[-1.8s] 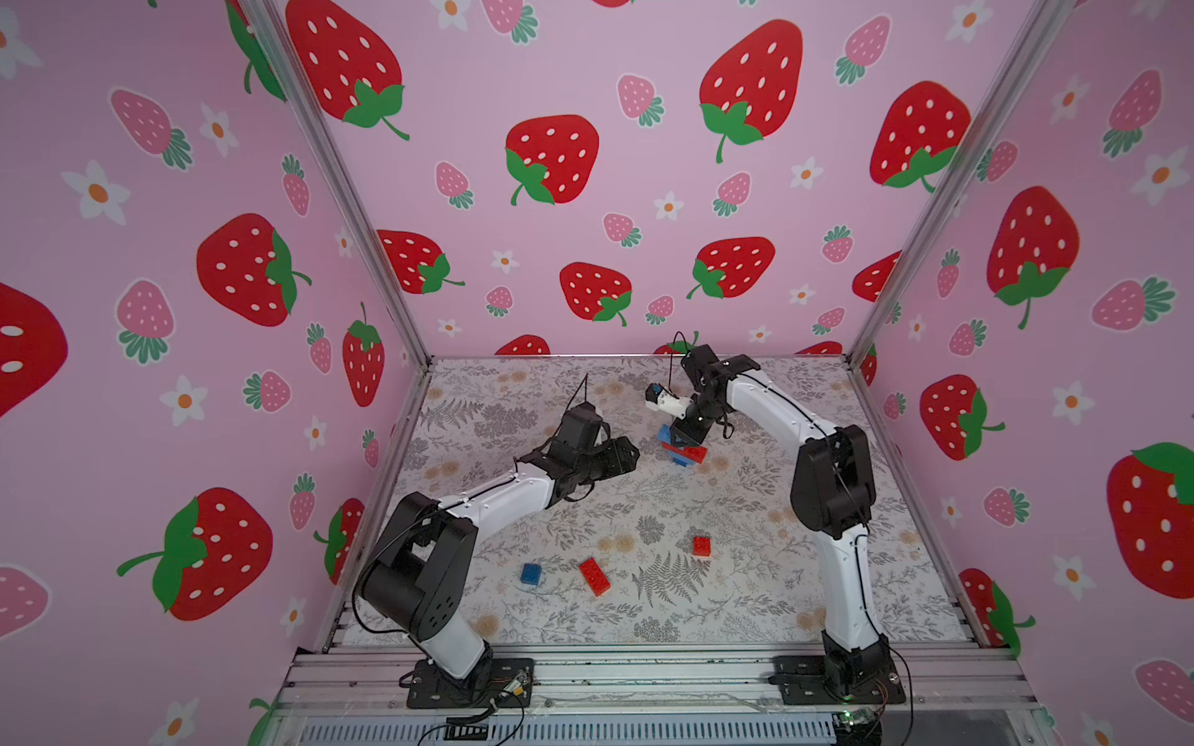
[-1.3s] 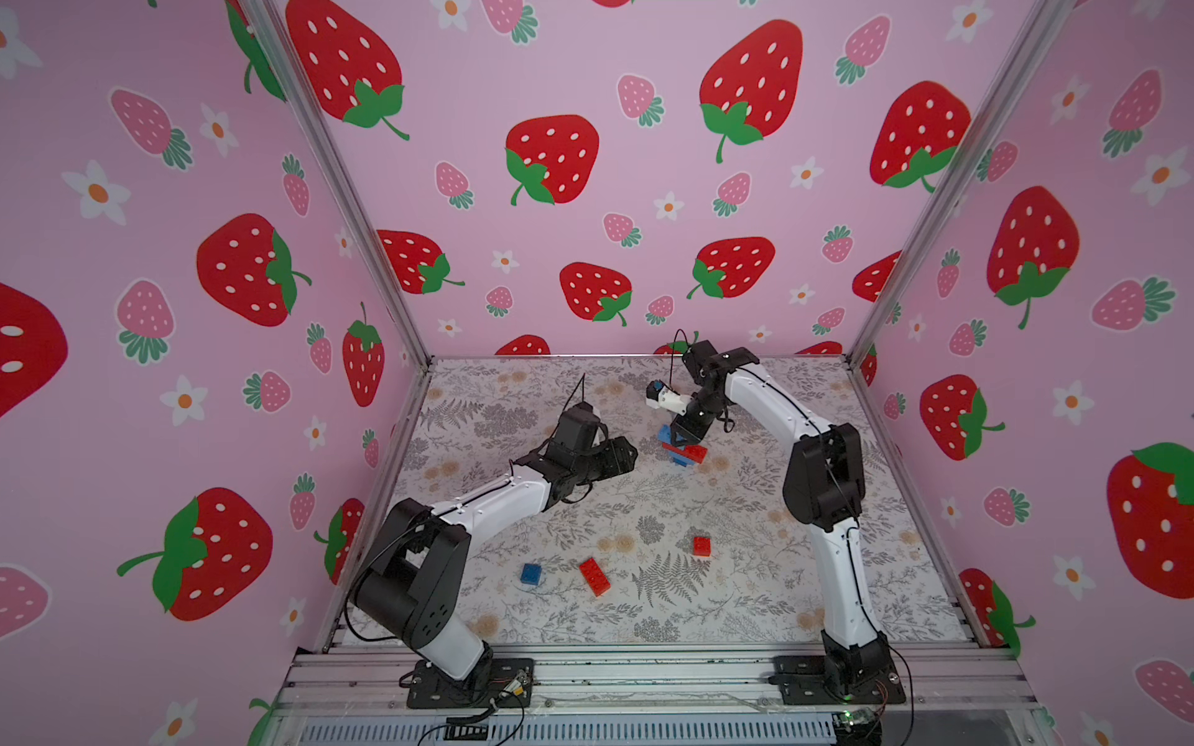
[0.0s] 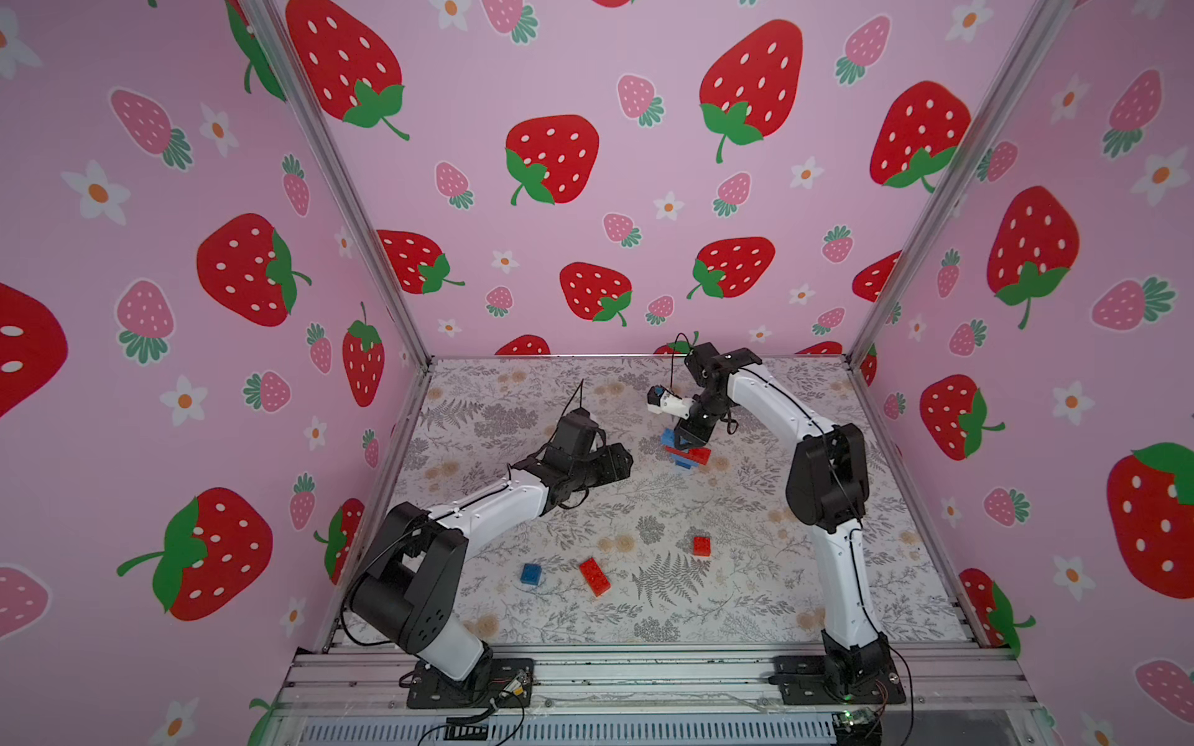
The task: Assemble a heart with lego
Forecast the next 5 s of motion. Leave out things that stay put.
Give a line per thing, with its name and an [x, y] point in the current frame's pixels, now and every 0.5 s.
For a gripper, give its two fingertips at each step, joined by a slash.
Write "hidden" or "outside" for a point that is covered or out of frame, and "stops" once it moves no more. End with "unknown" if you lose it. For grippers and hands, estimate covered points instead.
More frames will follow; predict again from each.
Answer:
robot's left gripper: [601, 469]/[631, 460] [601, 469]/[631, 460] [601, 469]/[631, 460] [616, 457]/[647, 450] [648, 449]/[681, 448] [657, 441]/[688, 442] [659, 445]/[689, 447] stops
robot's right gripper: [683, 454]/[688, 444] [684, 465]/[689, 454] [687, 475]/[695, 457] [691, 466]/[705, 445] [698, 468]/[717, 455] stops

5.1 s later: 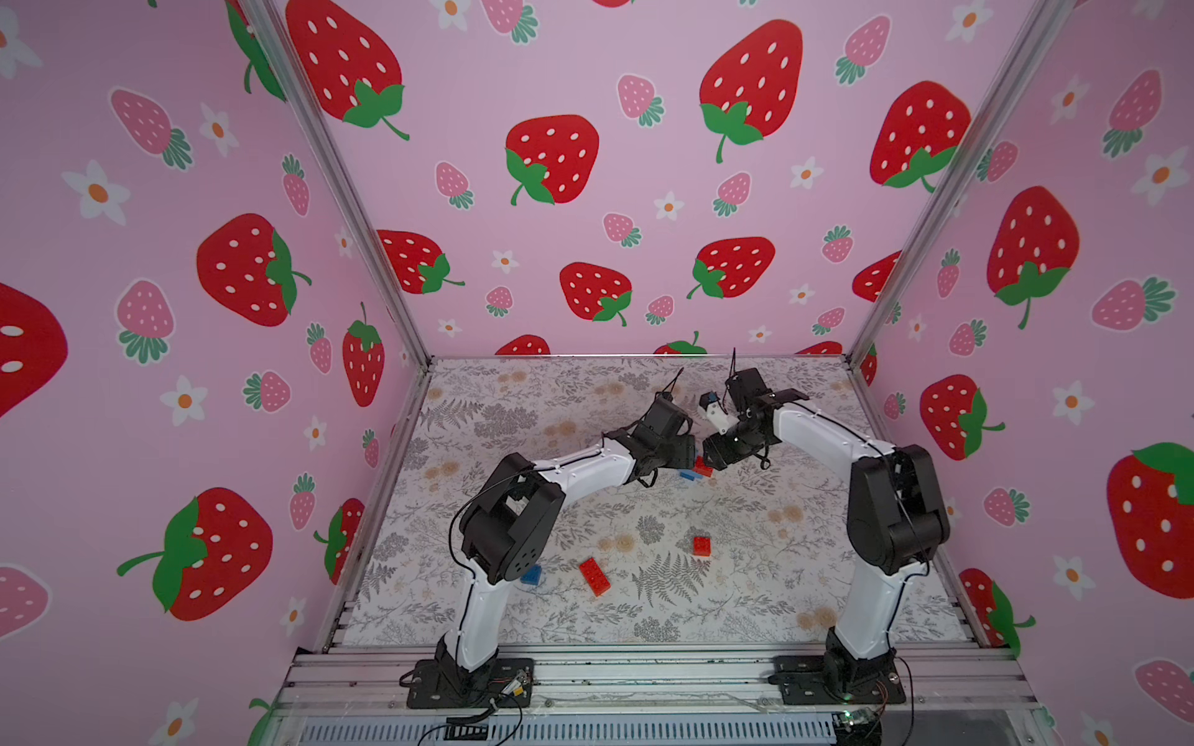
long red lego brick: [593, 576] [593, 576] [593, 576] [593, 576] [593, 576] [593, 576] [593, 576] [593, 576] hidden [608, 535] [664, 468]
robot's left gripper: [659, 451]/[692, 453] [650, 452]/[681, 450] [649, 453]/[681, 452] [647, 452]/[681, 453] [645, 451]/[678, 452] [633, 439]/[668, 438] [562, 470]/[604, 460] [519, 500]/[560, 480] [512, 506]/[551, 483] [515, 509]/[554, 486] [547, 487]/[584, 469]
robot's right gripper: [703, 463]/[722, 454] [701, 462]/[720, 453] [700, 461]/[720, 453] [698, 461]/[718, 454] [696, 461]/[716, 455] [698, 451]/[720, 445] [644, 513]/[672, 505] [584, 567]/[613, 552] [581, 585]/[604, 571] [591, 576]/[605, 566] [660, 480]/[671, 470]

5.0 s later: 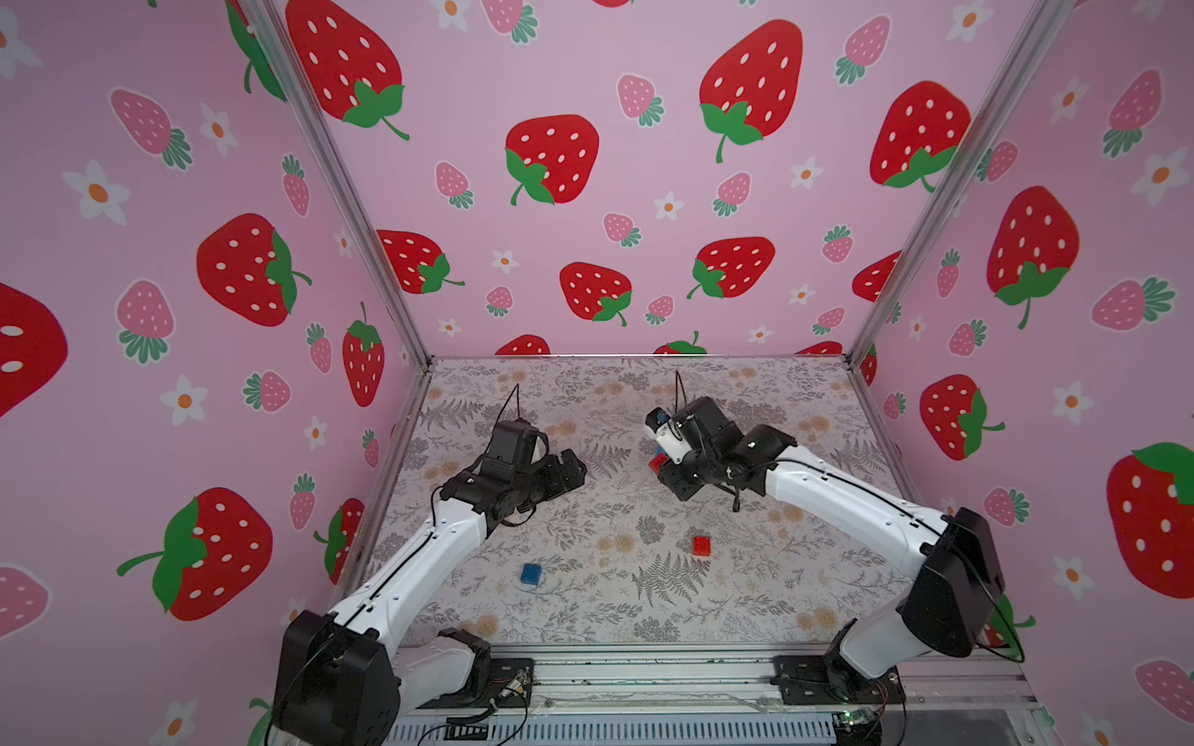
long red lego brick: [664, 468] [691, 461] stops
robot's left gripper: [546, 487]/[584, 469] [622, 475]/[651, 469] [644, 461]/[665, 456] [649, 460]/[666, 456] [653, 456]/[667, 452] stops
robot's right gripper: [660, 480]/[671, 470] [703, 465]/[710, 453] stops

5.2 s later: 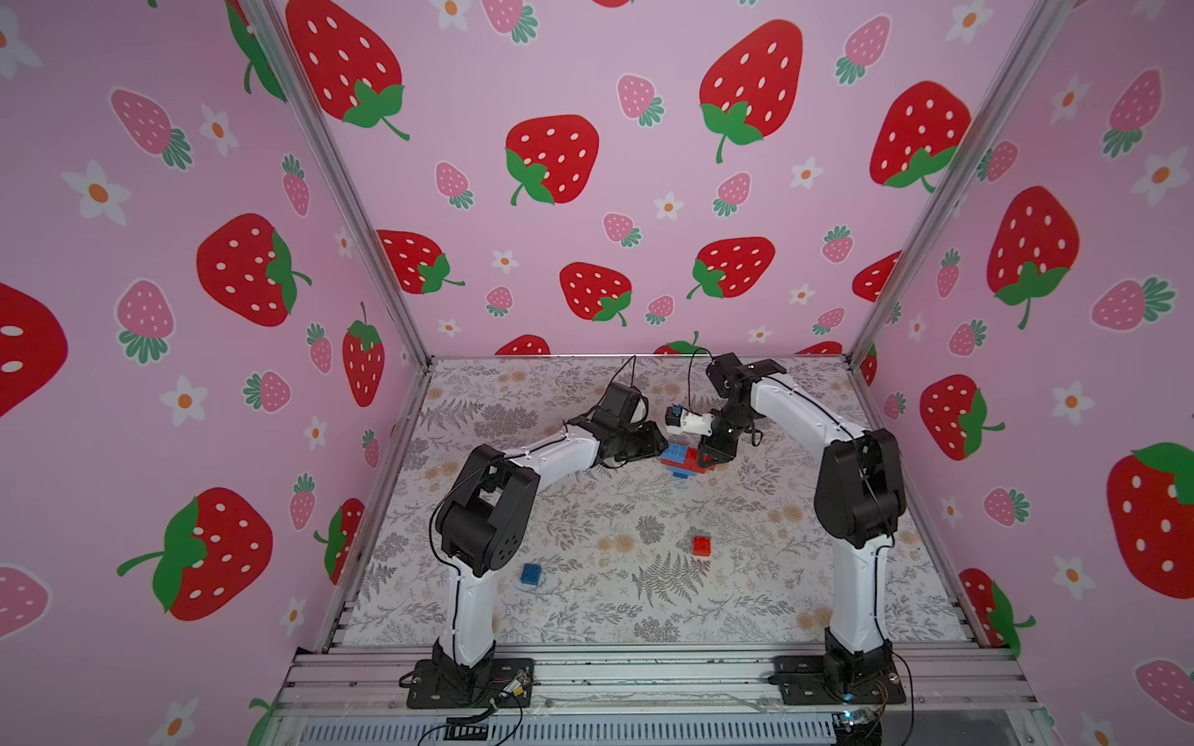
robot's left gripper: [656, 448]/[669, 445] [656, 449]/[668, 446] [655, 449]/[668, 446] [655, 449]/[667, 446] [654, 450]/[667, 447] [654, 450]/[667, 447] [654, 450]/[667, 447] [652, 449]/[665, 446] [648, 449]/[662, 446] [644, 441]/[660, 438] [622, 473]/[641, 470]
robot's right gripper: [699, 466]/[702, 455] [698, 466]/[701, 455] [698, 468]/[701, 453] [697, 469]/[702, 448] [696, 453]/[704, 429] [697, 452]/[705, 428] [697, 454]/[706, 431] [695, 449]/[705, 424] [694, 446]/[709, 421] [702, 426]/[730, 410] [686, 534]/[723, 534]

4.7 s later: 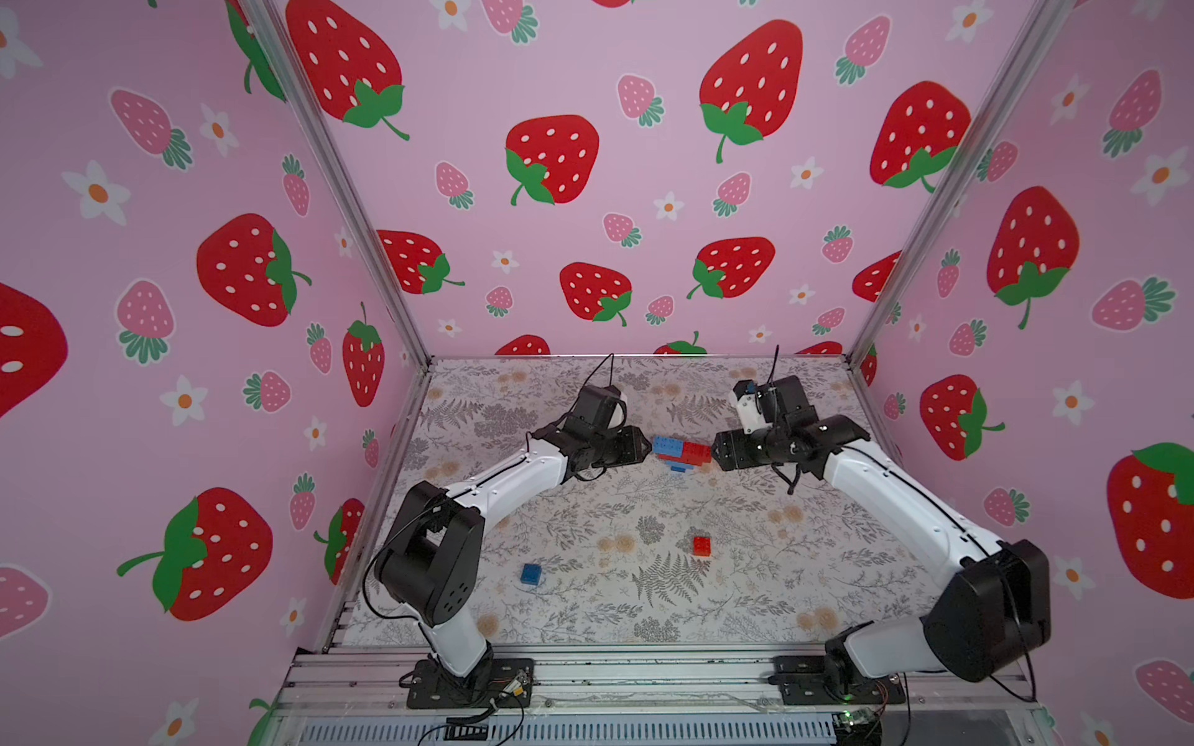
robot's left gripper: [634, 450]/[651, 447] [619, 473]/[639, 471] [617, 475]/[636, 473] [617, 475]/[636, 473] [616, 475]/[636, 473] [615, 467]/[634, 464] [629, 445]/[648, 441] [638, 442]/[657, 438] [644, 445]/[662, 442] stops
robot's right gripper: [708, 452]/[740, 447] [684, 546]/[721, 549] [683, 547]/[714, 551] [688, 549]/[710, 551] [689, 544]/[708, 546] [689, 516]/[706, 518] [699, 449]/[714, 453] [695, 443]/[710, 447] stops

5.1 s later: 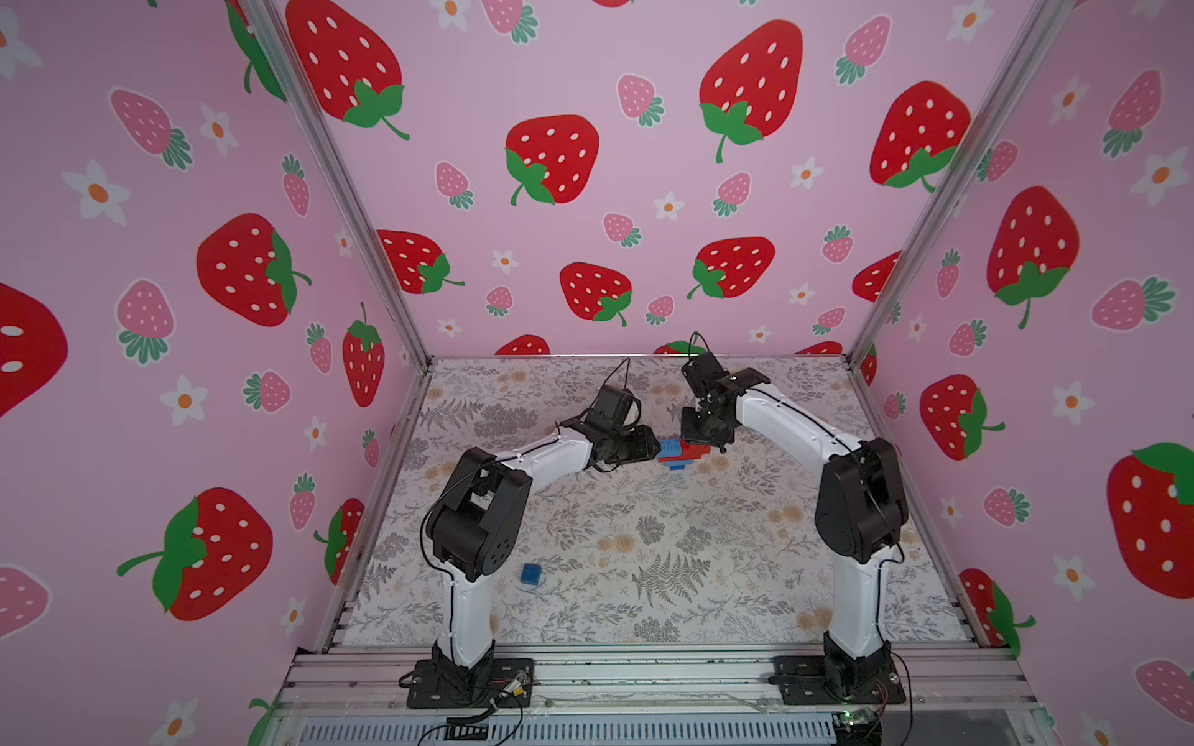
small red lego brick: hidden hidden hidden hidden hidden hidden hidden [688, 433] [690, 435] [703, 445] [724, 449]

